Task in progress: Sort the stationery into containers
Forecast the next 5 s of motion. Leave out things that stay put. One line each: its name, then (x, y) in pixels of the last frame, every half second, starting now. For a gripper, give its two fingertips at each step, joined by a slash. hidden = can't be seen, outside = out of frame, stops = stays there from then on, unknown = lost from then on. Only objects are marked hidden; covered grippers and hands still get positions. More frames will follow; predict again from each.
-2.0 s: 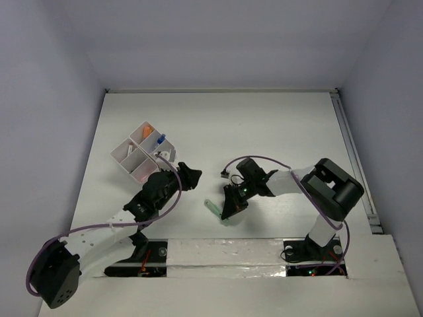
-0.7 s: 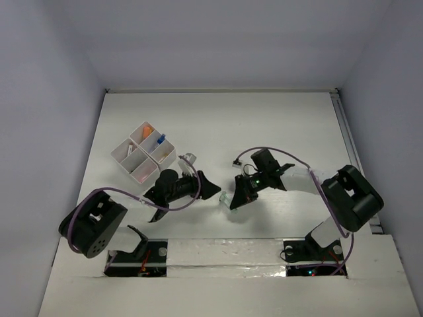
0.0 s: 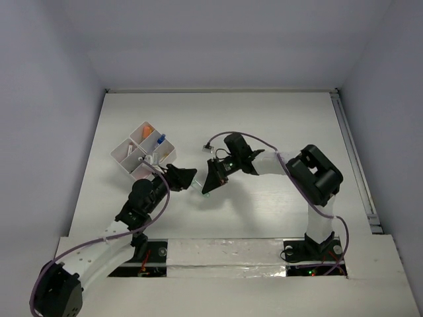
translucent green utility knife: (200, 188) (207, 203) (215, 205) (219, 198) (220, 195) (221, 195) (220, 192) (218, 191) (215, 192) (214, 189) (214, 187)
robot's left gripper: (185, 168)/(195, 168) (184, 171)/(194, 170) (186, 174)/(197, 174) (188, 175)/(198, 175) (188, 177)/(198, 177) (189, 181)/(199, 180) (192, 183)/(201, 182) (197, 185)/(203, 182) (202, 183)/(206, 182) stops
robot's right gripper: (203, 192)/(203, 192) (213, 209)/(213, 209) (221, 210)/(222, 210) (222, 195)/(232, 191) (216, 201)/(225, 192) (219, 196)/(222, 192) (219, 195)/(222, 191) (214, 194)/(217, 190) (211, 196)/(214, 192) (210, 193)/(213, 188) (210, 189)/(212, 185)

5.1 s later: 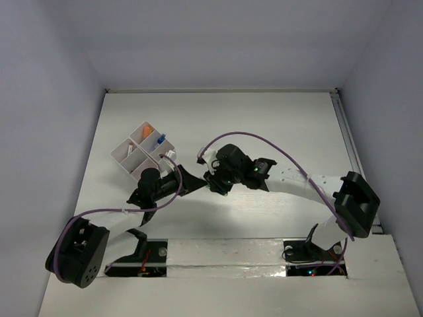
translucent green utility knife: (213, 187) (214, 188) (214, 189) (212, 188) (211, 179) (208, 166) (206, 163) stops
robot's left gripper: (204, 182)/(206, 181) (203, 182)/(206, 181) (204, 181)/(206, 180) (204, 178)/(205, 177) (202, 172)/(203, 172) (201, 158)/(202, 158) (199, 155)/(200, 155) stops
robot's right gripper: (210, 190)/(213, 185) (212, 191)/(214, 187) (211, 193)/(214, 188) (211, 195)/(215, 187) (215, 195)/(222, 183) (214, 188)/(223, 173) (211, 180)/(221, 163) (206, 180)/(215, 163) (201, 174)/(209, 159) (200, 171)/(206, 161) (201, 169)/(204, 163)

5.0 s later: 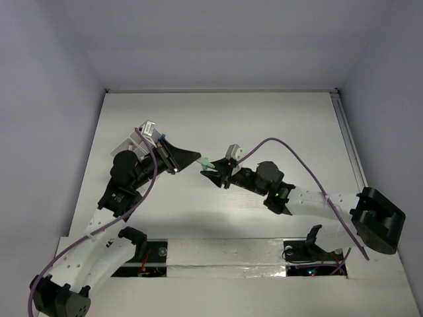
translucent green utility knife: (204, 162) (204, 166) (204, 170) (204, 171) (205, 173) (207, 174) (209, 174) (209, 173) (208, 172) (208, 170) (210, 169)
robot's left gripper: (198, 154)/(199, 153) (196, 153)/(197, 153) (193, 157)/(195, 157) (195, 159)/(196, 160) (197, 160)/(199, 161) (200, 162)/(202, 162) (206, 166)/(207, 166) (206, 164)/(208, 164) (204, 163)/(206, 163) (204, 163)/(206, 163) (203, 157)/(205, 157)
robot's right gripper: (201, 169)/(204, 163) (208, 172)/(211, 168) (208, 176)/(211, 172) (207, 179)/(210, 175) (207, 182)/(210, 178) (210, 184)/(213, 180) (210, 182)/(212, 178) (209, 180)/(212, 176) (208, 178)/(210, 174) (207, 176)/(210, 172) (206, 169)/(209, 165)

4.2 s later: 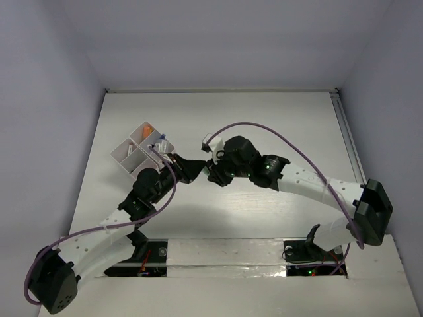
translucent green utility knife: (208, 171) (209, 170) (210, 168) (211, 166) (209, 167) (205, 176) (181, 163) hidden hidden hidden hidden
robot's left gripper: (204, 163)/(206, 163) (203, 161)/(205, 161) (206, 156)/(207, 156) (208, 157)/(209, 157) (205, 157)/(207, 158) (204, 166)/(207, 167) (175, 152)/(178, 151) (138, 151)/(141, 149) (132, 154)/(134, 152) (137, 153)/(140, 152) (137, 155)/(144, 150)
robot's right gripper: (207, 176)/(210, 172) (206, 173)/(209, 169) (207, 170)/(209, 166) (212, 169)/(214, 166) (208, 170)/(210, 166) (201, 157)/(209, 144) (223, 179)/(230, 168) (225, 194)/(232, 185) stops

